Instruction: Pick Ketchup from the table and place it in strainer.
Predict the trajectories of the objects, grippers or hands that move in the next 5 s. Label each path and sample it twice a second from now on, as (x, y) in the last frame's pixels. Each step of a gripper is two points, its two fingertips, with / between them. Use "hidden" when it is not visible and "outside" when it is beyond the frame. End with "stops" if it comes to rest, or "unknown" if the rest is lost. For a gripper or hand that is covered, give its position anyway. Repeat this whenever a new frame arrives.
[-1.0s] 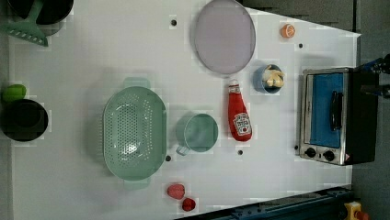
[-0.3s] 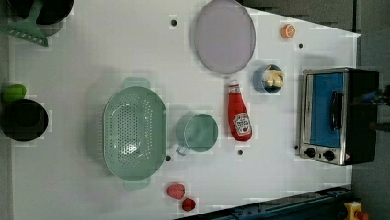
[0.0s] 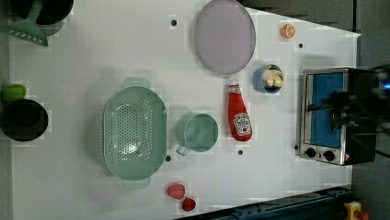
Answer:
red ketchup bottle: (239, 114) (239, 114) (239, 114) (241, 112) (242, 110) (260, 110) (295, 100) (278, 103) (205, 122) (164, 132) (133, 139)
black robot gripper: (308, 108)/(331, 122) (268, 119)/(272, 119) (258, 111)/(262, 112) (248, 116)/(253, 116) (238, 120)/(243, 121) (252, 124)/(258, 125) (285, 116)/(292, 117) (265, 120)/(273, 121) (194, 141)/(202, 143) (158, 146)/(164, 147) (136, 143)/(142, 145)

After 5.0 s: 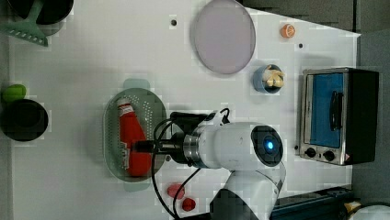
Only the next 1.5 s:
black robot gripper: (132, 146)/(138, 148) (177, 108)/(186, 110) (273, 79)/(292, 99) (352, 86)/(370, 113)

